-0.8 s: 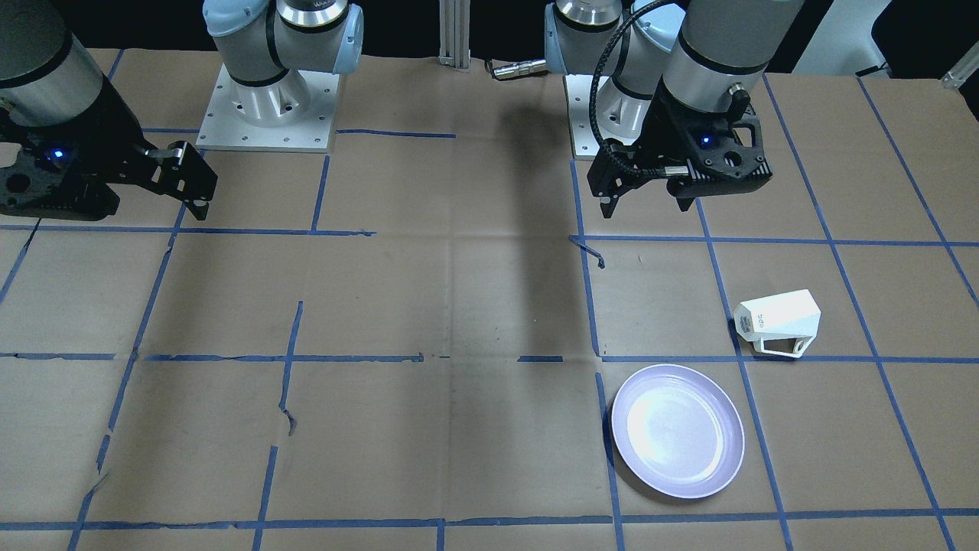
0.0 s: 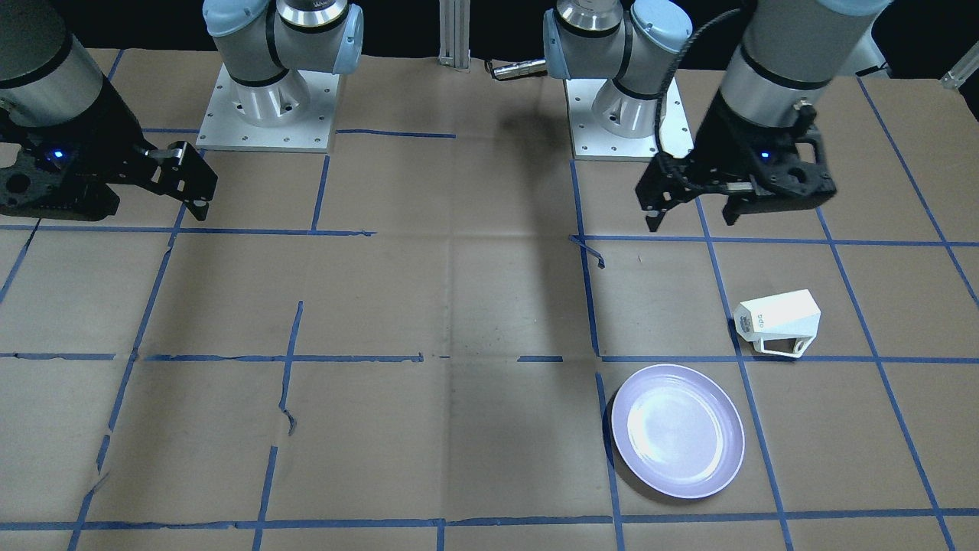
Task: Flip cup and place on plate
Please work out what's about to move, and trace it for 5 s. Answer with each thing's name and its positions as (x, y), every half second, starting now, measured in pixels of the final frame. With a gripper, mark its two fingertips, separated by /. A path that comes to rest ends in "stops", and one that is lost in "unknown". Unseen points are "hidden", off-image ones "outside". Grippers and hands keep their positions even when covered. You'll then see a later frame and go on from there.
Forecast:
white faceted cup with handle: (779, 321) (779, 321) (779, 321) (779, 321) (779, 321) (778, 321) (777, 321) (779, 323) (781, 326) (816, 294) (844, 268)
robot's left gripper: (722, 221)/(652, 227) (858, 236)/(790, 236) (958, 226)/(894, 218) (950, 249)/(896, 233) (897, 303)/(874, 284) (836, 328)/(837, 306) (797, 323)/(814, 305) (788, 323)/(806, 306) (789, 318)/(793, 315) (819, 301)/(820, 300) (868, 249)/(869, 247)

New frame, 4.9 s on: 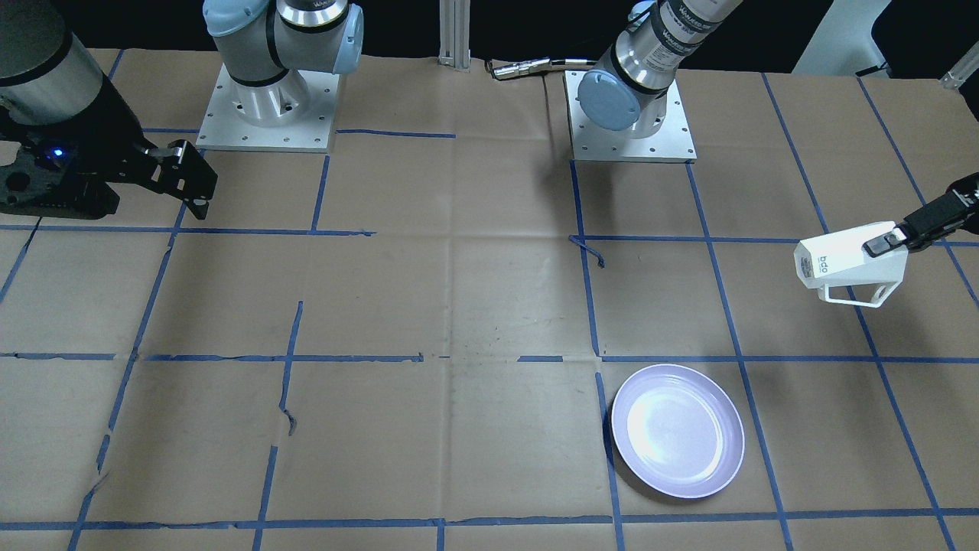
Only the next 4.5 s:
white faceted cup with handle: (851, 262) (806, 303) (762, 344) (725, 383) (707, 419) (697, 428) (693, 419) stops
robot's left gripper: (864, 254)/(865, 253) (845, 285)/(845, 284) (746, 336)/(742, 336) (694, 374)/(689, 373) (679, 427)/(675, 427) (667, 417)/(663, 417) (694, 407)/(663, 407) (711, 320)/(644, 322) (665, 216)/(597, 216) (660, 180)/(592, 179)

